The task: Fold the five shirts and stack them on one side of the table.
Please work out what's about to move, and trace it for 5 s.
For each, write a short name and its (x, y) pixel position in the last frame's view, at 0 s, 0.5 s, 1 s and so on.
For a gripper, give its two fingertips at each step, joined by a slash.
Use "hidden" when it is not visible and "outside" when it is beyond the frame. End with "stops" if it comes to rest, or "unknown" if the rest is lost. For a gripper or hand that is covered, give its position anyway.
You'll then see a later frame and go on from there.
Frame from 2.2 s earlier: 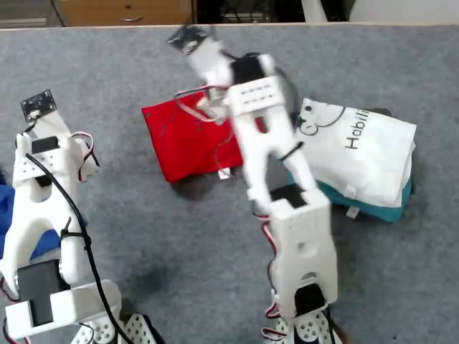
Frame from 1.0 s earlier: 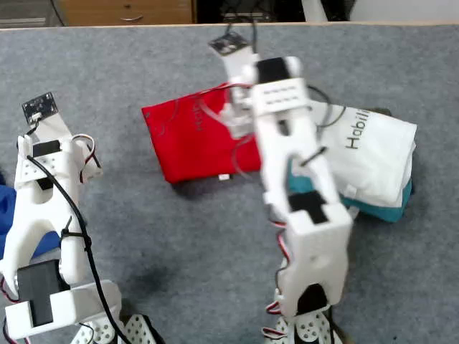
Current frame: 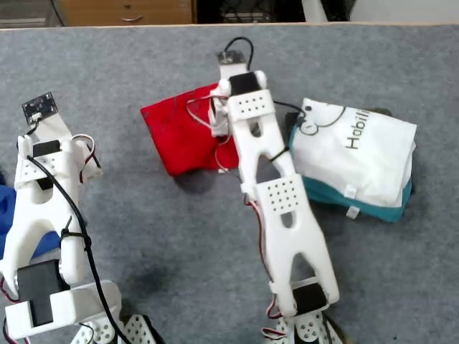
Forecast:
red shirt: (207, 128) (265, 115) (356, 138) (366, 166) stops
left gripper: (81, 166)/(72, 168) (81, 166)/(72, 168) (81, 166)/(72, 168) (63, 173)/(52, 176) (52, 210)/(39, 209) (67, 210)/(55, 204) (80, 213)/(69, 204) (83, 227)/(72, 223) (48, 218)/(38, 214) outside outside
right gripper: (231, 129)/(240, 127) (271, 92)/(280, 90) (384, 118)/(392, 120) (400, 135)/(412, 138) (364, 122)/(384, 125) (365, 118)/(384, 121) (366, 115)/(384, 118) (365, 115)/(383, 119) (311, 118)/(329, 117) (231, 147)/(247, 140) (151, 183)/(164, 169)

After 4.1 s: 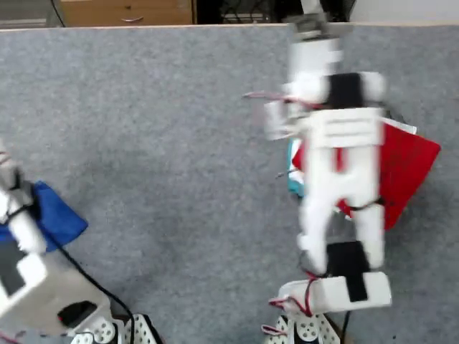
blue shirt: (33, 221) (33, 221) (33, 221) (33, 221) (34, 220) (38, 213) (43, 205) (43, 205) (43, 205) (40, 206) (74, 198)
right gripper: (295, 118)/(313, 117) (215, 154)/(230, 146) (136, 190)/(147, 175) (56, 226)/(65, 204) (59, 214)/(68, 196) (93, 178)/(105, 163) (136, 138)/(152, 124) (132, 152)/(149, 137) (93, 193)/(110, 176) (92, 204)/(100, 196) (174, 192)/(180, 188)

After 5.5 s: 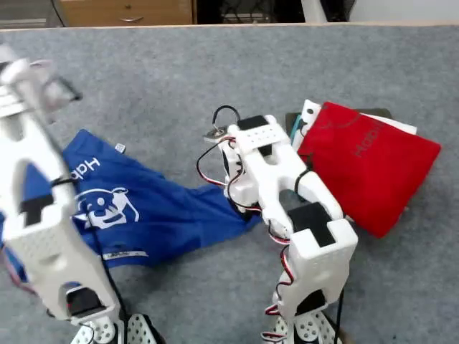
blue shirt: (109, 208) (109, 208) (109, 208) (100, 185) (120, 111) (154, 172) (134, 145) (176, 140) (172, 152) stops
left gripper: (82, 98)/(56, 100) (98, 137)/(76, 135) (89, 142)/(83, 140) (52, 93)/(47, 93) outside outside (6, 95)/(1, 97) (18, 88)/(1, 83) (112, 109)/(90, 105) (113, 100)/(93, 93) (108, 90)/(98, 87)
right gripper: (245, 219)/(251, 215) (241, 213)/(247, 210) (241, 213)/(247, 210) (229, 151)/(236, 148) (239, 47)/(246, 42) (309, 9)/(324, 2) (199, 9)/(208, 4) (204, 17)/(212, 13) (229, 72)/(238, 69) (242, 86)/(250, 84) (246, 89)/(254, 87)

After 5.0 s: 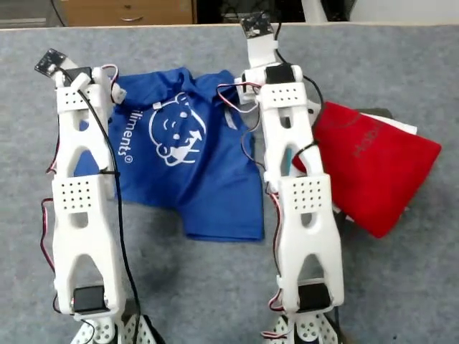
blue shirt: (172, 152) (172, 152) (173, 152) (168, 144) (154, 124) (148, 119) (172, 176) (131, 155) (135, 164) (133, 186) (133, 192)
left gripper: (108, 90)/(98, 87) (112, 91)/(104, 89) (116, 92)/(110, 90) (119, 93)/(113, 91) outside outside outside (9, 97)/(4, 99) (21, 127)/(15, 128) (32, 202)/(26, 203) (39, 224)/(32, 225)
right gripper: (246, 89)/(254, 87) (246, 89)/(254, 87) (246, 89)/(254, 87) (252, 74)/(260, 72) (266, 38)/(276, 34) (282, 8)/(294, 4) (307, 6)/(321, 1) (212, 24)/(220, 19) (210, 77)/(218, 74) (196, 163)/(203, 159) (205, 212)/(215, 204)

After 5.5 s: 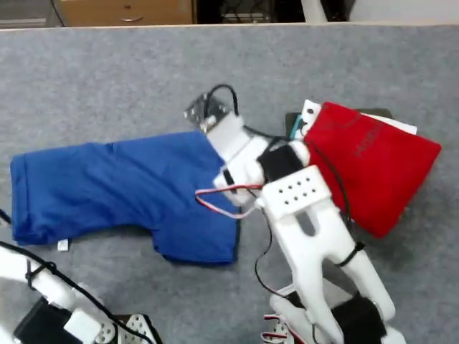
blue shirt: (133, 192) (133, 192) (133, 188) (133, 188) (132, 188) (127, 186) (121, 185) stops
left gripper: (11, 222)/(1, 227) (49, 159)/(25, 165) (26, 161)/(16, 165) (19, 182)/(8, 187) (14, 199)/(2, 205) (14, 200)/(2, 206) (14, 201)/(2, 207) (14, 201)/(2, 207) outside outside outside
right gripper: (216, 181)/(234, 165) (209, 143)/(229, 133) (223, 130)/(233, 127) (191, 198)/(198, 189) (164, 246)/(170, 232) (162, 214)/(168, 204) (159, 183)/(166, 175) (162, 155)/(170, 147) (171, 131)/(185, 121) (170, 126)/(186, 114) (154, 147)/(168, 136)

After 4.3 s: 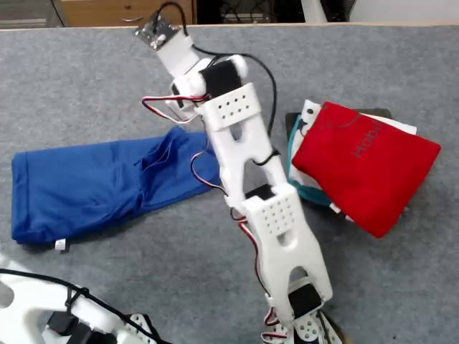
blue shirt: (118, 183) (118, 183) (118, 183) (118, 183) (118, 183) (118, 183) (118, 183) (118, 183) (103, 183) (87, 183) (91, 180)
left gripper: outside outside outside outside (21, 237)/(4, 237) (29, 228)/(8, 226) (33, 218)/(11, 215) (22, 198)/(10, 199) (15, 196)/(6, 198) (9, 194)/(3, 196) (40, 173)/(35, 174)
right gripper: (176, 117)/(194, 105) (161, 139)/(175, 127) (145, 160)/(157, 149) (147, 158)/(158, 147) (161, 143)/(173, 133) (175, 137)/(187, 127) (184, 133)/(197, 123) (173, 140)/(186, 130) (191, 119)/(205, 109) (210, 98)/(224, 89) (256, 80)/(271, 72)

